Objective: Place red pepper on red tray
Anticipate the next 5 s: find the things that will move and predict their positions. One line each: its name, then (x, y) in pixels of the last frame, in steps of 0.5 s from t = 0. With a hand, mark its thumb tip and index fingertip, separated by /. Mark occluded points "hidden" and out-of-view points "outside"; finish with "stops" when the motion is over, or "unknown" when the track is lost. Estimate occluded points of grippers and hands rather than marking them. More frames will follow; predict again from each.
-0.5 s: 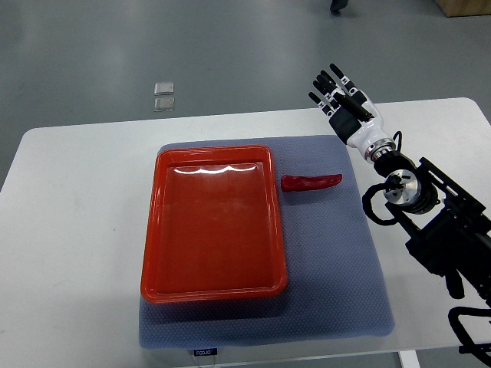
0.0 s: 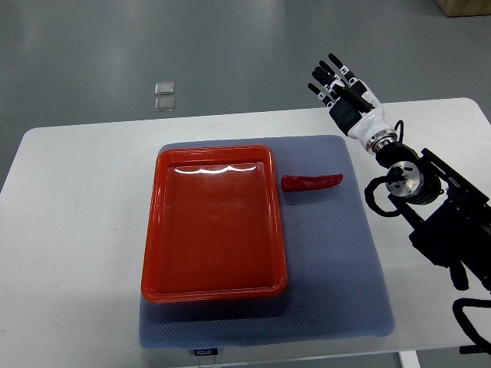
red pepper: (311, 182) (311, 182) (311, 182) (311, 182) (311, 183) (313, 174) (301, 139) (236, 163) (237, 180) (238, 189) (236, 197)
black and white robot hand: (318, 70)/(331, 55) (315, 119)/(313, 95) (311, 169)/(295, 136) (313, 191)/(293, 162) (312, 195)/(296, 172) (311, 184)/(299, 166) (300, 149)/(286, 131) (234, 174)/(219, 156) (235, 191)/(223, 173) (236, 199)/(225, 181) (235, 207)/(219, 183)

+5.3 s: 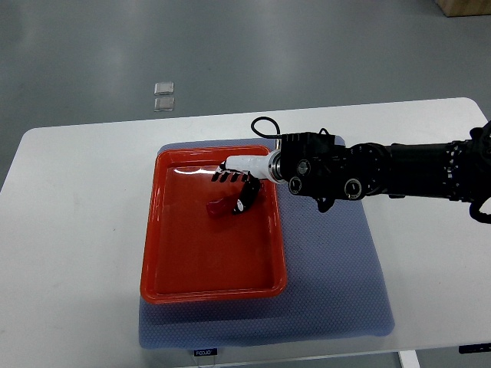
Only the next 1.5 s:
black and white robot hand: (235, 212)/(213, 180) (258, 168)/(248, 144) (282, 125)/(282, 107) (305, 81)/(317, 71)

